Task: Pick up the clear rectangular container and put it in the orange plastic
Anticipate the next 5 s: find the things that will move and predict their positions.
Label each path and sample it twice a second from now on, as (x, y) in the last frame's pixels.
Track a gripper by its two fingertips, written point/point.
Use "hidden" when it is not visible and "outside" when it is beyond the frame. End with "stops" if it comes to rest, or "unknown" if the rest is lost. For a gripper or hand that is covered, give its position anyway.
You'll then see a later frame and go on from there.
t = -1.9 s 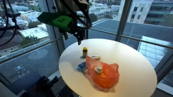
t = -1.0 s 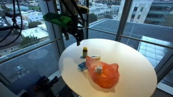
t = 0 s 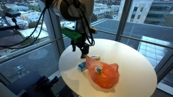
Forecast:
clear rectangular container with blue label: (84, 66) (84, 66) (84, 66) (84, 66) (84, 66) (84, 66) (84, 66) (81, 65) (79, 60) (80, 52) (85, 50)
gripper: (82, 58)/(74, 52) (83, 62)/(76, 56) (83, 62)/(76, 56) (83, 65)/(76, 59) (84, 68)/(77, 62) (85, 70)/(78, 64) (84, 70)/(80, 66) (82, 68)/(78, 65) (79, 64)/(74, 60) (81, 55)/(76, 52) (85, 53)/(80, 50)

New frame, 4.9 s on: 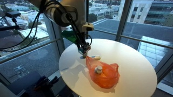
clear rectangular container with blue label: (84, 50) (90, 52) (94, 56) (94, 58) (95, 60) (94, 61) (94, 62) (94, 64) (94, 65) (94, 66) (94, 67)
gripper: (84, 53)/(79, 50) (90, 56)/(85, 52) (93, 60)/(89, 55) (95, 63)/(90, 58) (95, 64)/(90, 59) (94, 65)/(89, 60) (94, 67)/(89, 62) (94, 68)/(89, 63) (94, 68)/(89, 62) (95, 68)/(88, 61) (93, 64)/(87, 58)

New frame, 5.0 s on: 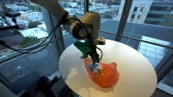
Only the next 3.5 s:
gripper: (93, 64)/(87, 58) (91, 63)/(84, 57) (88, 64)/(83, 59) (88, 63)/(87, 61) (92, 61)/(92, 60) (94, 59)/(93, 58) (96, 58)/(92, 55) (93, 56)/(85, 50)

